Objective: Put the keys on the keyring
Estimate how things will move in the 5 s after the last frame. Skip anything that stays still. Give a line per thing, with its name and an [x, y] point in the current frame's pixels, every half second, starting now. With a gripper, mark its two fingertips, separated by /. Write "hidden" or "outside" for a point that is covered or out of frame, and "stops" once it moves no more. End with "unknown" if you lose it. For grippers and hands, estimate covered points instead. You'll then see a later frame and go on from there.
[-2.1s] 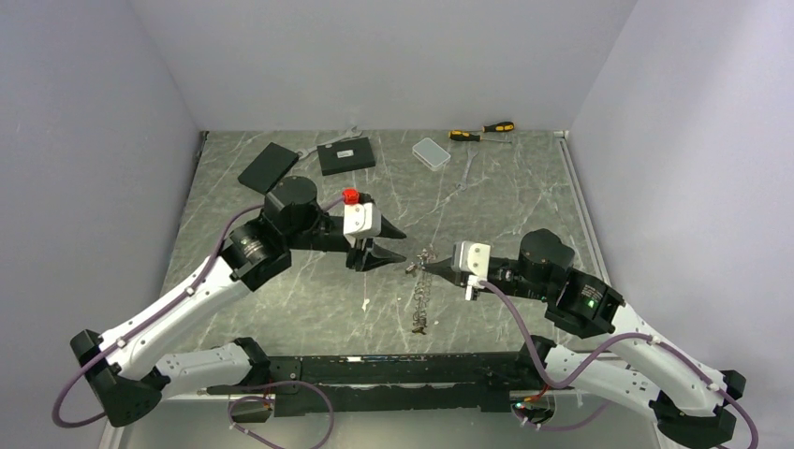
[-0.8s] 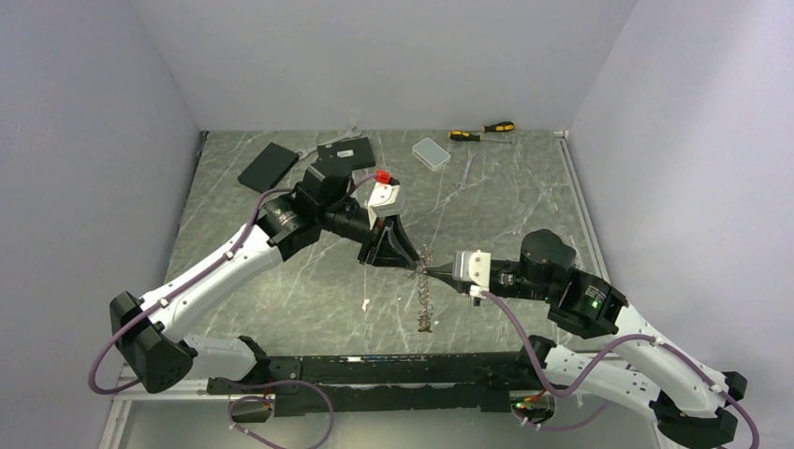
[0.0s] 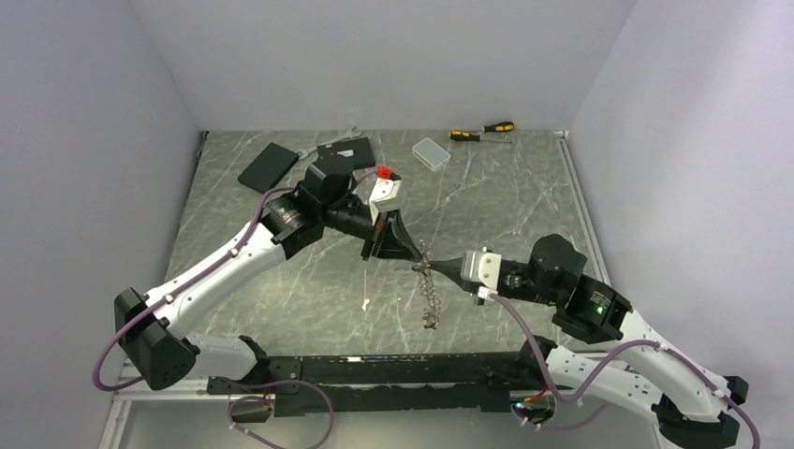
large metal keyring: [427, 280] [426, 275] [426, 268] [429, 272] [423, 260] [414, 263] [413, 264] [415, 262] [411, 258] stops
yellow-tagged key: [431, 324] [426, 320] [421, 315] [419, 320] [419, 304] [399, 307] [405, 312] [410, 310] [408, 301] [406, 305] [401, 297]
robot's left gripper: [421, 259]/[421, 259] [424, 252]/[424, 252] [413, 234]/[413, 260] [405, 230]/[407, 256] [416, 243]/[416, 258] [416, 241]/[416, 251] [415, 238]/[416, 250] [416, 243]/[416, 243] [410, 246]/[410, 246] stops
robot's right gripper: [429, 262]/[429, 262] [428, 252]/[428, 252] [432, 248]/[432, 248] [433, 247]/[433, 247] [425, 243]/[426, 243] [419, 241]/[419, 241] [417, 242]/[417, 241] [417, 241]/[418, 241] [421, 251]/[431, 227] [412, 259]/[416, 236] [410, 254]/[412, 242]

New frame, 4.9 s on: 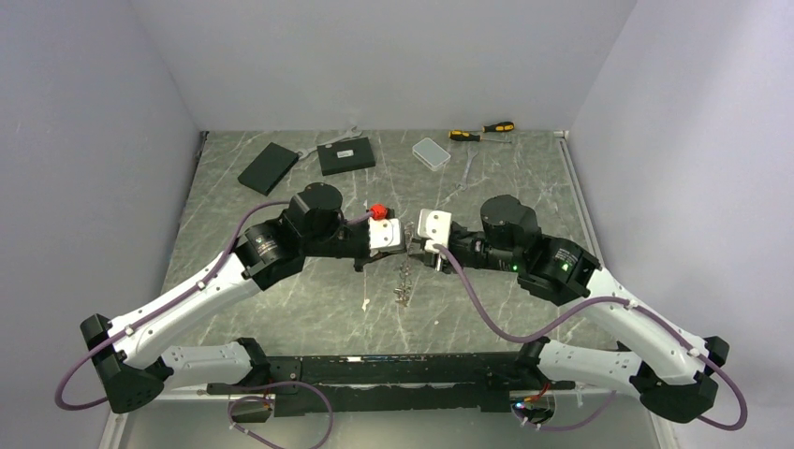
large metal keyring: [407, 260] [405, 262] [415, 265] [422, 272] [416, 279] [418, 282] [420, 284] [420, 280] [423, 280] [421, 276] [413, 275]
yellow-tagged key: [401, 296] [400, 300] [415, 308] [422, 319] [407, 325] [417, 329] [426, 329] [428, 321] [435, 318] [427, 317] [404, 319]
robot's left gripper: [406, 250]/[406, 250] [406, 251]/[406, 251] [402, 236]/[404, 258] [406, 244]/[405, 266] [409, 253]/[407, 270] [413, 262]/[412, 269] [414, 268]/[413, 271] [413, 270]/[413, 270] [415, 266]/[415, 266] [414, 263]/[414, 263] [412, 259]/[412, 259]
robot's right gripper: [410, 255]/[412, 241] [410, 247]/[410, 246] [423, 250]/[423, 250] [421, 256]/[421, 256] [422, 265]/[422, 265] [422, 267]/[422, 267] [422, 267]/[422, 267] [421, 268]/[421, 267] [424, 263]/[424, 262] [423, 259]/[423, 259] [420, 255]/[420, 254]

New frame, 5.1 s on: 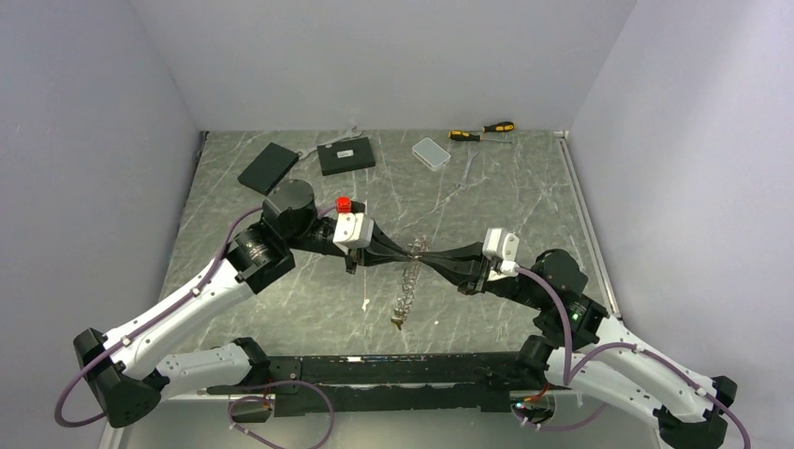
large metal keyring: [411, 277] [418, 266] [421, 259] [419, 259] [417, 258] [408, 267] [411, 276] [413, 276] [410, 271] [406, 265] [398, 269]
yellow-tagged key: [397, 321] [413, 310] [426, 306] [421, 304] [416, 302] [396, 299] [409, 315] [414, 313] [404, 306] [391, 305] [387, 302]
robot's left gripper: [411, 258]/[411, 258] [413, 250]/[413, 250] [418, 247]/[418, 247] [419, 238]/[419, 238] [420, 233]/[420, 238] [406, 233]/[408, 248] [407, 238]/[407, 247] [409, 241]/[410, 247] stops
robot's right gripper: [418, 254]/[418, 253] [418, 244]/[419, 244] [419, 238]/[419, 238] [420, 235]/[421, 235] [421, 234]/[421, 234] [414, 247]/[414, 247] [412, 249]/[412, 249] [410, 249]/[410, 248] [411, 247]/[411, 247] [416, 251]/[421, 236] [414, 252]/[420, 235]

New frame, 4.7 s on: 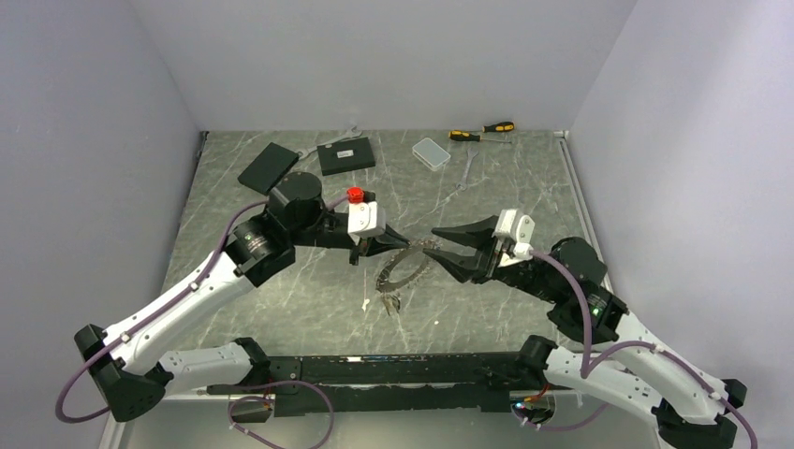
large metal keyring: [406, 265] [399, 269] [406, 270] [409, 270] [404, 265] [405, 270] [415, 271] [418, 269] [425, 269] [426, 270] [404, 268]
blue-tagged key: hidden hidden hidden hidden hidden hidden hidden [402, 253] [404, 255] [402, 256] [391, 233]
yellow-tagged key: [391, 304] [391, 303] [406, 306] [414, 302] [396, 303] [390, 301] [408, 312] [417, 315] [430, 314] [442, 316] [388, 306]
robot's left gripper: [409, 244]/[409, 244] [407, 247]/[407, 247] [407, 247]/[407, 247] [407, 247]/[407, 247] [407, 247]/[407, 247] [400, 222]/[403, 252] [401, 234]/[402, 251] [409, 247]/[408, 269] [410, 250]/[410, 259] [405, 252]/[405, 252] [400, 245]/[400, 245]
robot's right gripper: [422, 247]/[429, 230] [411, 255]/[416, 241] [409, 250]/[412, 242] [409, 250]/[410, 244] [409, 246]/[409, 246] [414, 254]/[414, 254] [420, 253]/[420, 252] [416, 246]/[416, 245] [412, 239]/[413, 239] [414, 242]/[414, 241] [414, 246]/[414, 246]

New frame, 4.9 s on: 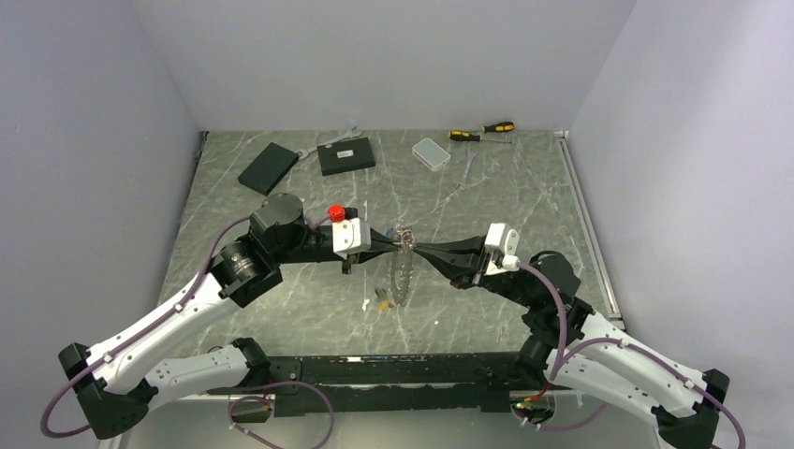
large metal keyring: [402, 267] [411, 274] [394, 267] [390, 263] [387, 260] [394, 237] [401, 190] [403, 179] [394, 233] stops
yellow-tagged key: [383, 304] [408, 316] [386, 304] [385, 295] [384, 285] [387, 279] hidden hidden [426, 224] stops
robot's left gripper: [401, 246]/[401, 246] [399, 245]/[399, 245] [402, 239]/[402, 239] [398, 240]/[398, 240] [401, 236]/[401, 236] [395, 223]/[395, 223] [398, 186]/[398, 186] [392, 175]/[392, 175] [372, 235]/[372, 235] [349, 242]/[368, 263] [340, 243]/[366, 259]
robot's right gripper: [415, 245]/[415, 245] [410, 245]/[410, 244] [402, 246]/[402, 246] [408, 244]/[408, 244] [396, 263]/[411, 228] [418, 259]/[441, 222] [434, 255]/[460, 223] [443, 260]/[471, 233] [438, 262]/[465, 236] stops

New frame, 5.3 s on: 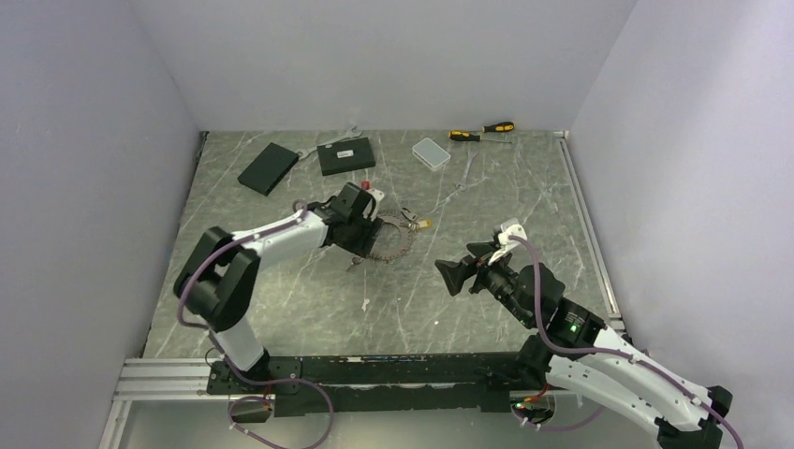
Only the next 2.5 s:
robot's left gripper: [350, 243]/[368, 252] [366, 232]/[381, 239] [355, 194]/[385, 209] [258, 197]/[298, 202] [260, 203]/[299, 207] [271, 196]/[310, 201]
robot's right gripper: [437, 260]/[467, 244] [439, 261]/[469, 247] [446, 254]/[479, 239] [462, 231]/[497, 223] [468, 224]/[503, 223] [464, 216]/[500, 216]

